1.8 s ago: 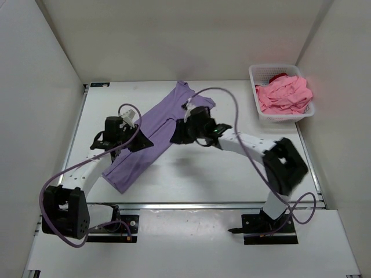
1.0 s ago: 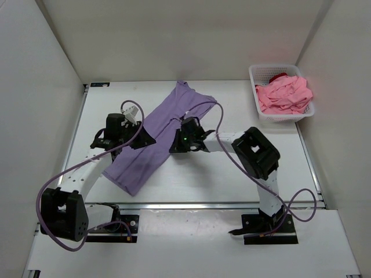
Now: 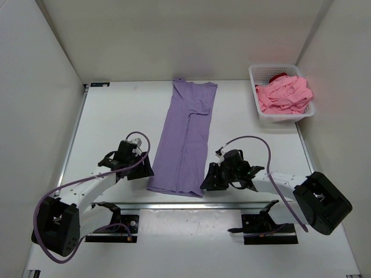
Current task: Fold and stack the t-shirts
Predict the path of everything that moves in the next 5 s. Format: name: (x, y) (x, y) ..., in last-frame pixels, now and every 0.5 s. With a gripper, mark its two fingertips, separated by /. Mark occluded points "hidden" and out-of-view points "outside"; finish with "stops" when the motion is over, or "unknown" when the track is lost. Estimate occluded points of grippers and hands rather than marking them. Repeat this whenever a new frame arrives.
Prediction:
purple t-shirt: (185, 141) (185, 141) (184, 146) (185, 134) (186, 127) (186, 126) stops
robot's left gripper: (142, 176)/(154, 174) (150, 182)/(151, 182) (155, 196)/(155, 196) (159, 153)/(159, 153) (162, 133)/(162, 133) (163, 125)/(163, 125) (157, 124)/(161, 122) (168, 151)/(172, 149) (166, 157)/(170, 155) (157, 153)/(163, 150) (156, 160)/(162, 156)
robot's right gripper: (201, 188)/(205, 189) (201, 194)/(201, 194) (206, 204)/(206, 204) (212, 151)/(212, 151) (211, 129)/(211, 129) (211, 127)/(211, 127) (212, 119)/(214, 119) (183, 136)/(183, 136) (188, 115)/(188, 115) (189, 124)/(189, 124) (174, 118)/(174, 118)

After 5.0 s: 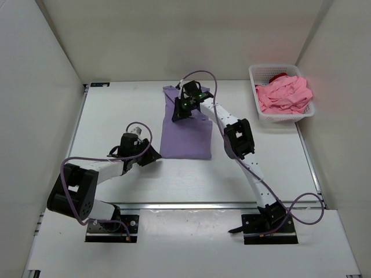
purple t-shirt: (186, 124) (186, 124) (187, 127) (189, 131) (191, 141) (195, 143) (197, 131) (195, 125) (196, 125) (196, 119) (137, 105)
robot's left gripper: (155, 159)/(161, 156) (157, 157)/(163, 153) (159, 155)/(163, 153) (162, 155)/(162, 154) (160, 175)/(160, 175) (165, 142)/(165, 142) (175, 113)/(175, 113) (156, 109)/(167, 102) (161, 130)/(174, 123) (180, 123)/(180, 123) (132, 97)/(133, 97)
robot's right gripper: (173, 119)/(173, 119) (193, 114)/(194, 114) (212, 160)/(217, 163) (207, 155)/(209, 156) (207, 186)/(207, 186) (221, 144)/(221, 144) (223, 114)/(223, 114) (221, 98)/(225, 99) (218, 136)/(222, 137) (218, 149)/(222, 150) (217, 150)/(221, 151)

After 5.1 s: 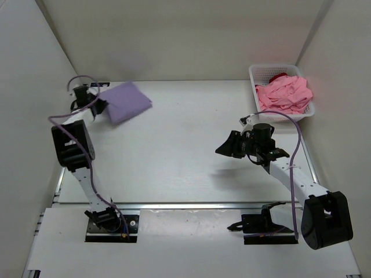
purple t-shirt: (124, 103) (90, 107) stops
pink t-shirt: (284, 96) (284, 96) (284, 96) (284, 96) (284, 96) (284, 96) (284, 96) (283, 96) (283, 93) (269, 81) (224, 94)
robot's left gripper: (107, 104)/(109, 102) (111, 126)/(118, 111) (198, 118)/(216, 119) (178, 130)/(192, 130) (174, 133)/(180, 131) (171, 133)/(181, 133) (173, 141)/(182, 140) (178, 146)/(185, 144) (180, 147)/(186, 145) (176, 138)/(182, 136) (160, 133)/(166, 128)
robot's right gripper: (216, 151)/(220, 152) (214, 154)/(218, 154) (216, 148)/(216, 148) (209, 142)/(209, 142) (209, 122)/(209, 122) (265, 81)/(265, 81) (273, 99)/(281, 101) (279, 99)/(285, 101) (287, 87)/(287, 87) (290, 44)/(290, 44) (246, 37)/(246, 37)

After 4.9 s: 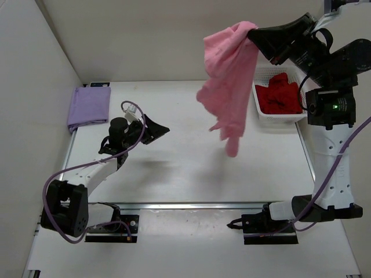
pink t-shirt: (230, 81) (197, 162) (197, 163) (197, 163) (197, 163) (195, 158) (193, 135) (205, 123) (193, 114) (179, 69) (178, 117)
robot's left gripper: (163, 133)/(169, 129) (156, 145)/(164, 142) (147, 164)/(157, 162) (138, 173)/(147, 169) (139, 179)/(147, 175) (149, 162)/(149, 162) (131, 89)/(131, 89) (114, 73)/(114, 73) (132, 88)/(132, 87) (95, 42)/(95, 42) (117, 132)/(117, 132)
robot's right gripper: (250, 31)/(250, 31) (238, 125)/(240, 129) (203, 165)/(205, 164) (177, 164)/(183, 161) (179, 163)/(181, 162) (188, 151)/(188, 151) (242, 91)/(242, 91) (253, 72)/(253, 72) (234, 55)/(234, 55) (273, 21)/(273, 21) (240, 147)/(240, 147)

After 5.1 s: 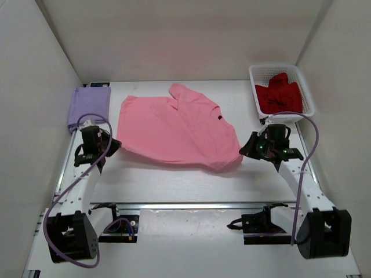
pink t-shirt: (179, 129) (180, 142) (177, 137) (176, 135) (176, 134) (175, 133) (175, 133) (177, 134) (182, 140) (185, 143) (186, 144)
robot's left gripper: (119, 142)/(119, 142) (123, 162)/(123, 161) (121, 159)/(121, 159) (120, 156)/(120, 156) (118, 151)/(118, 151) (111, 155)/(115, 148) (119, 163)/(122, 159) (122, 160)/(122, 160) (122, 161)/(122, 161) (118, 171)/(124, 162) (144, 157)/(150, 153)
robot's right gripper: (240, 151)/(240, 151) (236, 172)/(236, 172) (232, 142)/(232, 142) (232, 125)/(232, 125) (229, 122)/(229, 122) (237, 133)/(237, 133) (236, 151)/(242, 155) (242, 150)/(242, 150) (252, 167)/(252, 167) (248, 169)/(253, 174) (216, 165)/(216, 165)

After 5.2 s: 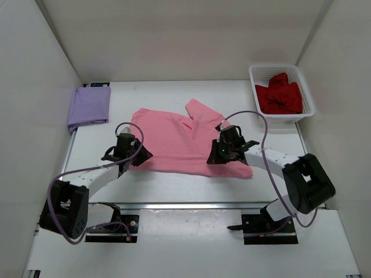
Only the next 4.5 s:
robot's left gripper: (147, 158)/(152, 154) (141, 168)/(146, 163) (135, 137)/(139, 132) (126, 119)/(132, 112) (125, 122)/(131, 117) (132, 117)/(132, 117) (116, 110)/(125, 101) (126, 113)/(133, 107) (130, 115)/(137, 111) (129, 114)/(135, 110)
robot's right gripper: (208, 162)/(208, 162) (206, 172)/(206, 172) (207, 129)/(207, 129) (202, 106)/(206, 106) (192, 104)/(197, 104) (193, 104)/(193, 104) (212, 94)/(216, 95) (206, 96)/(211, 98) (193, 100)/(197, 102) (196, 100)/(198, 101)

